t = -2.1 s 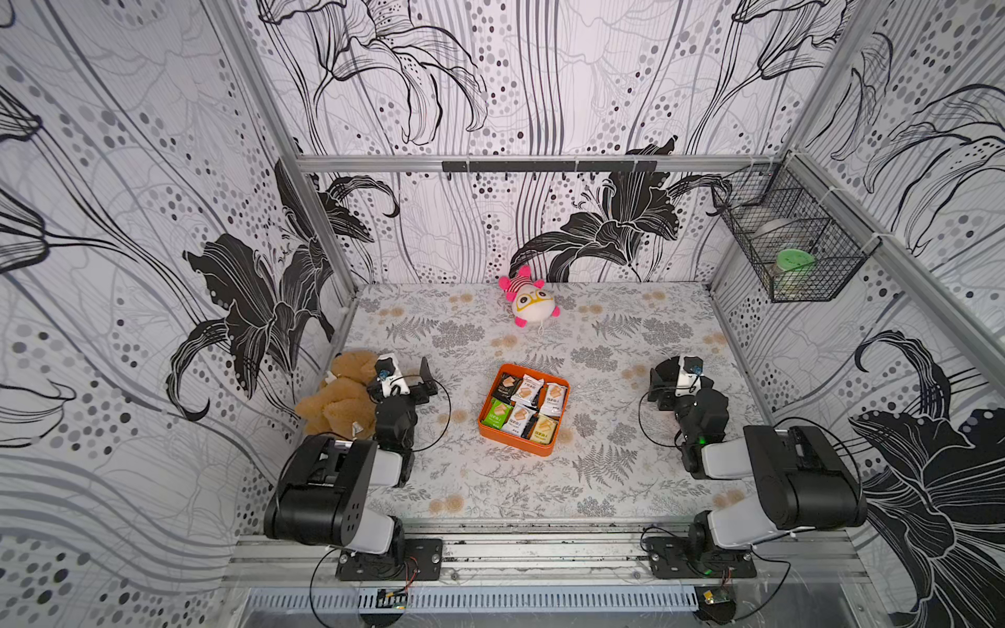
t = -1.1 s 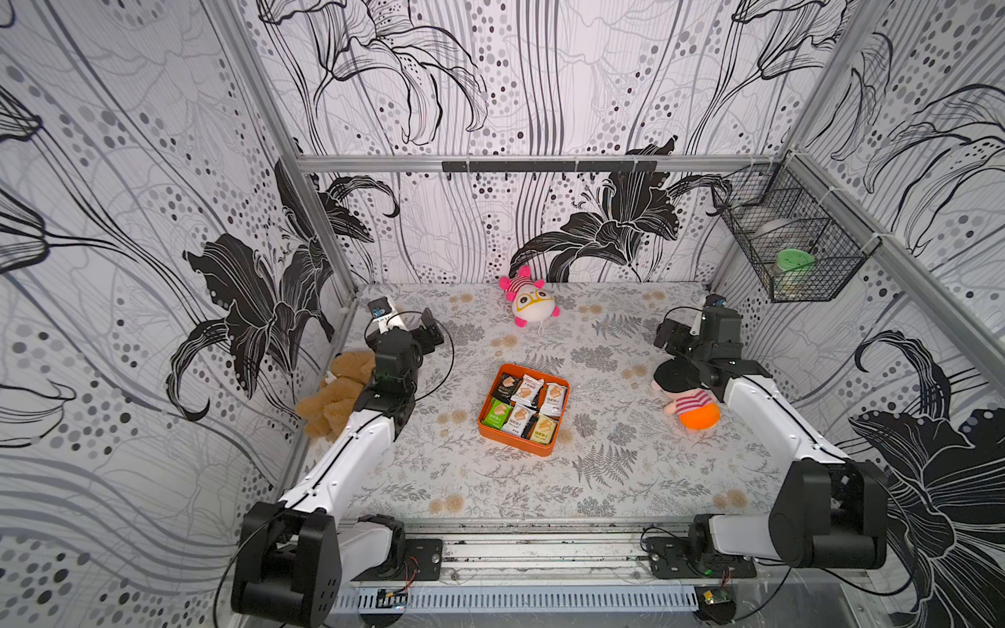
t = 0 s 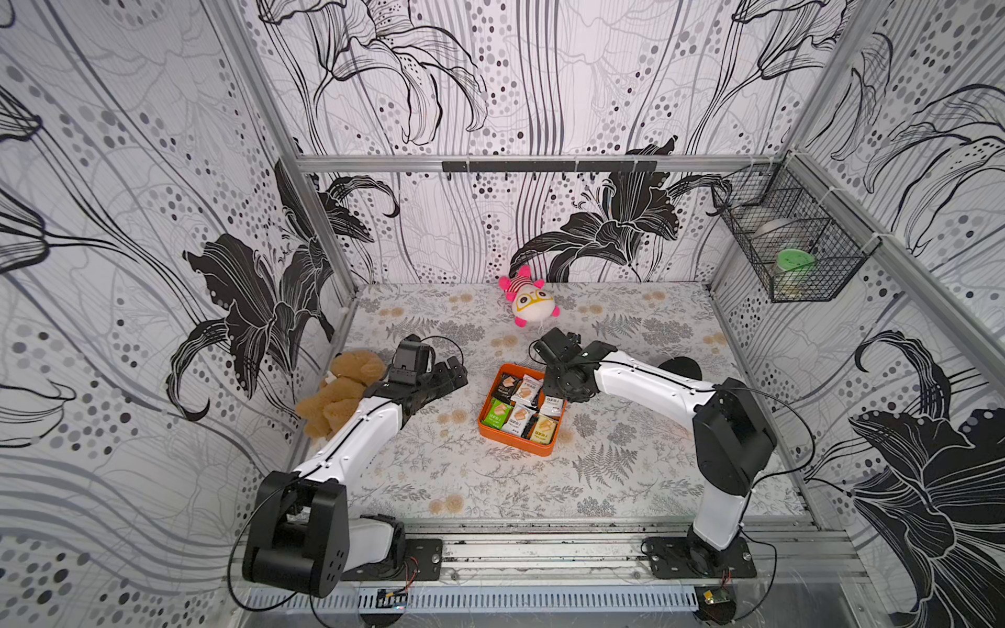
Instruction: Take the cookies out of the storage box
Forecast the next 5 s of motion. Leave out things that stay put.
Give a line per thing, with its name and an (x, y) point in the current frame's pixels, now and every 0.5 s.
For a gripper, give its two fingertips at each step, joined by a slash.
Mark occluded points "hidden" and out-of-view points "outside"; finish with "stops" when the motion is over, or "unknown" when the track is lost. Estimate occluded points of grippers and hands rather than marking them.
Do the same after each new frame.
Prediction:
white cookie packet: (553, 399) (551, 398) (546, 396) (536, 395) stops
robot's right gripper: (552, 388)/(569, 391) (556, 396)/(568, 399) (554, 391)/(561, 391) (544, 388)/(548, 387) (540, 389)/(546, 387) (526, 378)/(539, 375) (519, 392)/(533, 389) (515, 390)/(528, 388) (514, 394)/(527, 392) (508, 393)/(521, 392) (521, 390)/(542, 386)

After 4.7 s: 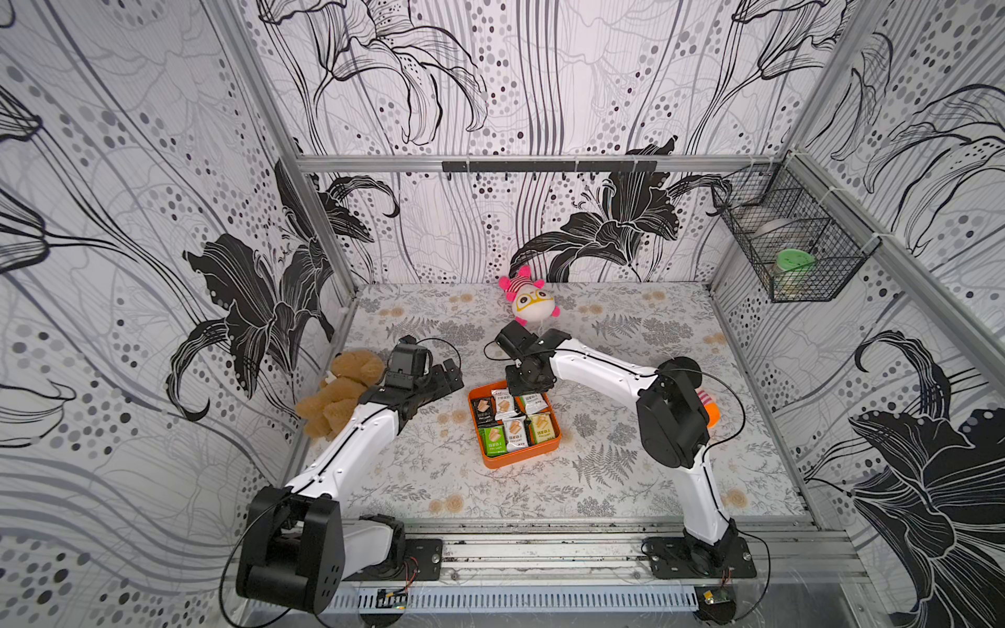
white cookie packet: (532, 397) (531, 398) (529, 399) (528, 400) (528, 401) (527, 402) (526, 402) (532, 395) (567, 360) stops
robot's left gripper: (427, 388)/(461, 373) (427, 388)/(461, 373) (427, 388)/(461, 373) (427, 388)/(461, 374) (426, 388)/(461, 374) (426, 390)/(461, 375) (428, 392)/(462, 377) (443, 385)/(475, 371) (468, 380)/(501, 368) (462, 379)/(495, 365) (457, 381)/(491, 366)
robot's right gripper: (516, 388)/(531, 386) (519, 391)/(541, 388) (514, 392)/(533, 389) (512, 392)/(538, 389) (515, 395)/(539, 392) (520, 395)/(535, 392) (516, 395)/(532, 392) (514, 391)/(530, 390) (558, 348)/(574, 350) (562, 351)/(577, 351) (561, 356)/(575, 357)

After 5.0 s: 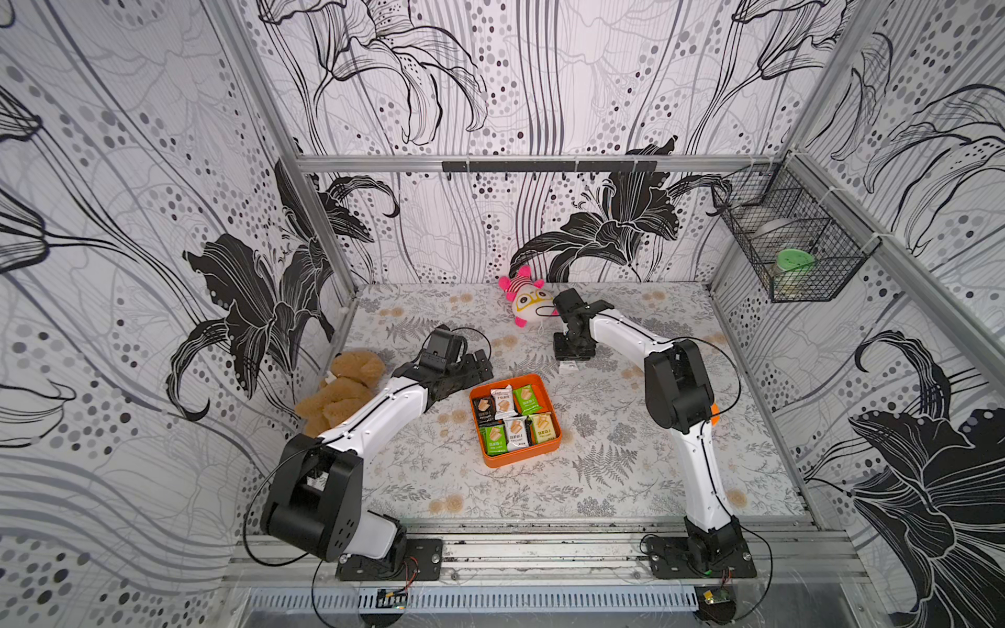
green cookie packet: (528, 399) (528, 399) (528, 399) (528, 399) (528, 401) (528, 402) (527, 401) (525, 394) (539, 377) (578, 357) (585, 356)
robot's left gripper: (457, 381)/(491, 366) (455, 384)/(489, 370) (438, 404)/(469, 385) (434, 412)/(465, 392) (435, 409)/(465, 389) (435, 404)/(465, 385) (434, 404)/(465, 385) (435, 400)/(466, 381) (451, 385)/(482, 369) (465, 381)/(496, 365) (467, 381)/(498, 362)
robot's right gripper: (561, 356)/(575, 357) (557, 356)/(581, 356) (517, 364)/(539, 361) (511, 389)/(532, 386) (517, 397)/(538, 393) (517, 400)/(538, 395) (520, 401)/(537, 397) (518, 390)/(534, 387) (516, 370)/(533, 368) (572, 345)/(588, 346) (579, 354)/(594, 353)

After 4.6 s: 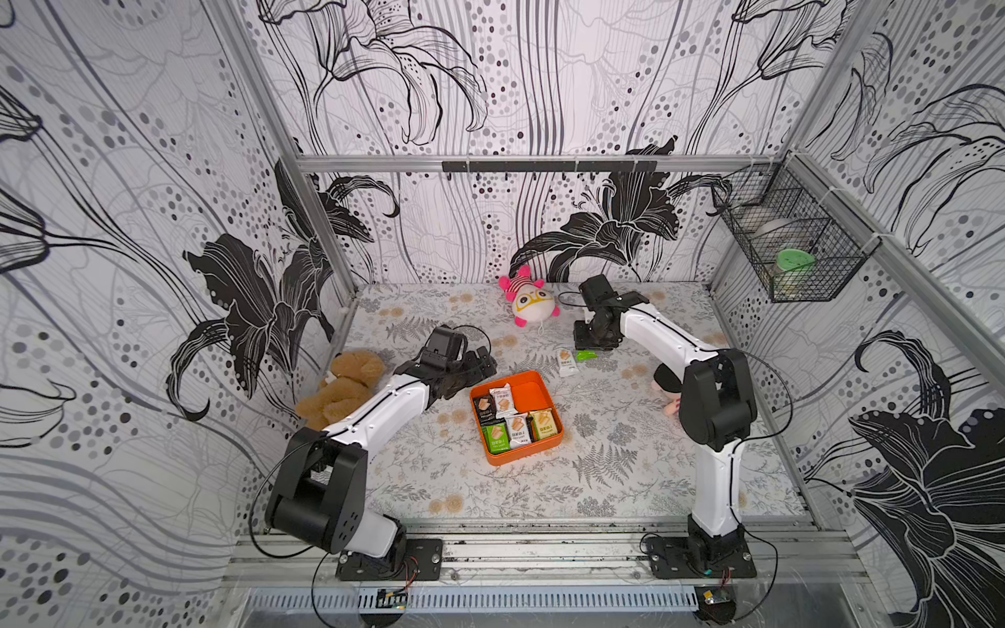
robot's left gripper: (465, 380)/(496, 364) (467, 381)/(497, 363) (468, 379)/(498, 360) (463, 382)/(495, 366) (457, 394)/(490, 380) (452, 400)/(486, 388) stops
robot's right gripper: (578, 345)/(593, 345) (578, 355)/(594, 354) (577, 355)/(596, 354) (560, 360)/(581, 359) (522, 405)/(545, 402) (533, 431)/(558, 430) (529, 429)/(554, 428) (519, 420)/(544, 420) (527, 415)/(553, 414) stops

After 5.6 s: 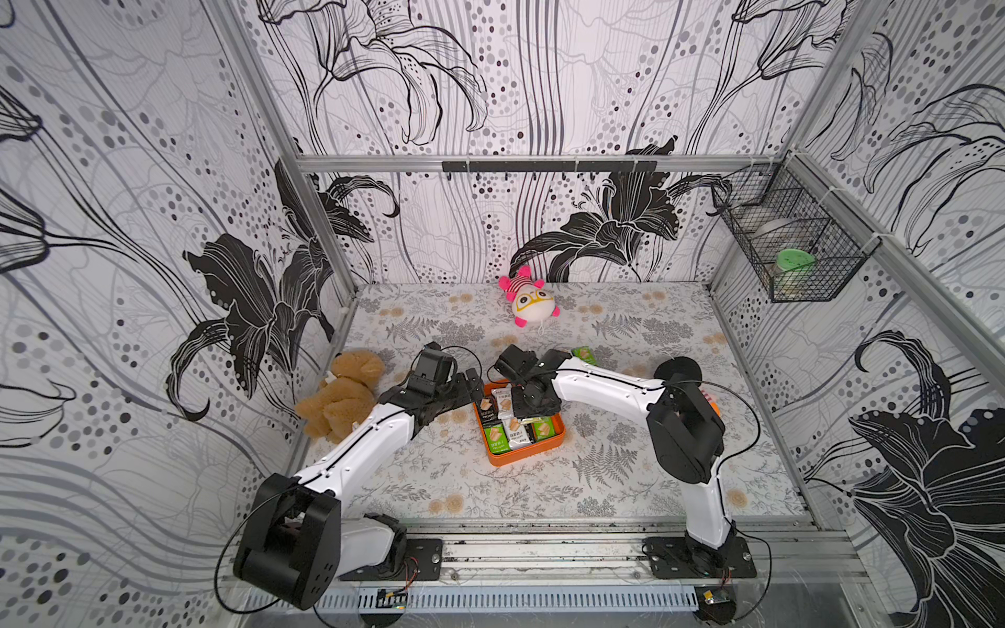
yellow cookie packet: (537, 414) (564, 393) (590, 371) (608, 358) (608, 361) (605, 360) hidden hidden (605, 360) stops
robot's left gripper: (448, 397)/(483, 384) (453, 391)/(486, 377) (466, 382)/(500, 369) (473, 369)/(505, 354) (473, 368)/(505, 353) (469, 375)/(501, 359) (464, 385)/(497, 370) (458, 401)/(491, 387) (449, 400)/(483, 386) stops
robot's right gripper: (524, 410)/(540, 409) (534, 380)/(551, 380) (594, 348)/(609, 349) (602, 353)/(617, 352) (601, 359)/(616, 357) (595, 359)/(615, 357) (586, 351)/(608, 350) (535, 392)/(558, 389) (528, 417)/(551, 415) (531, 422)/(554, 420) (535, 423)/(555, 421)

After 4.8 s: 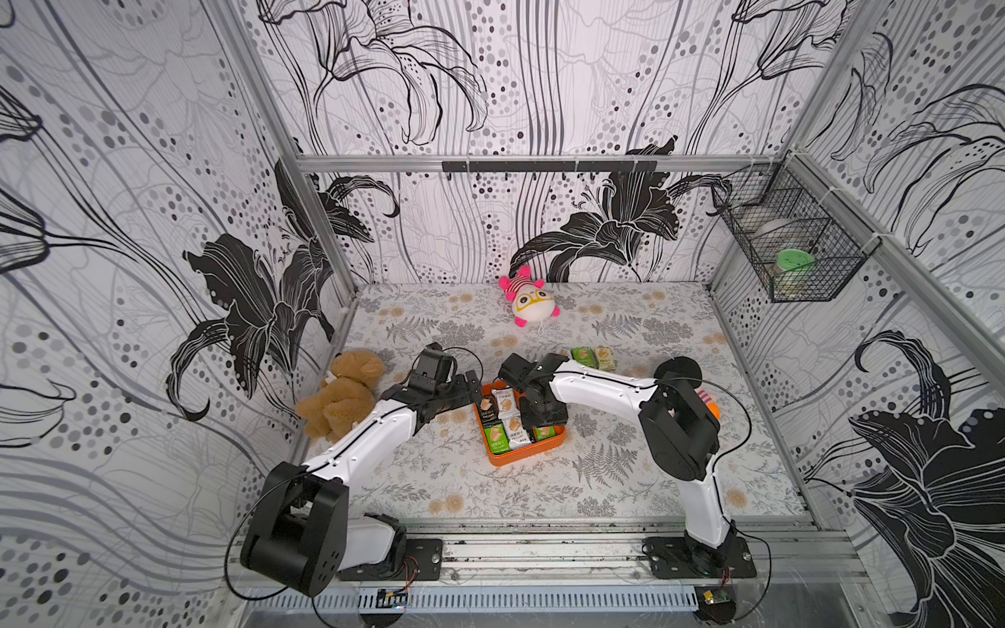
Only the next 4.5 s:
green cookie packet: (543, 425) (543, 426) (543, 427) (542, 422) (538, 411) (554, 392) (599, 368) (627, 358) stops
robot's left gripper: (446, 398)/(480, 386) (445, 398)/(480, 386) (444, 398)/(479, 387) (443, 398)/(478, 386) (443, 398)/(478, 386) (447, 393)/(481, 381) (456, 381)/(490, 368) (463, 368)/(496, 355) stops
robot's right gripper: (533, 423)/(554, 421) (534, 424)/(556, 421) (536, 424)/(555, 421) (538, 421)/(554, 418) (528, 403)/(544, 400) (534, 371)/(551, 370) (591, 349)/(607, 350) (621, 350)/(636, 350) (618, 352)/(633, 353) (613, 347)/(635, 348)

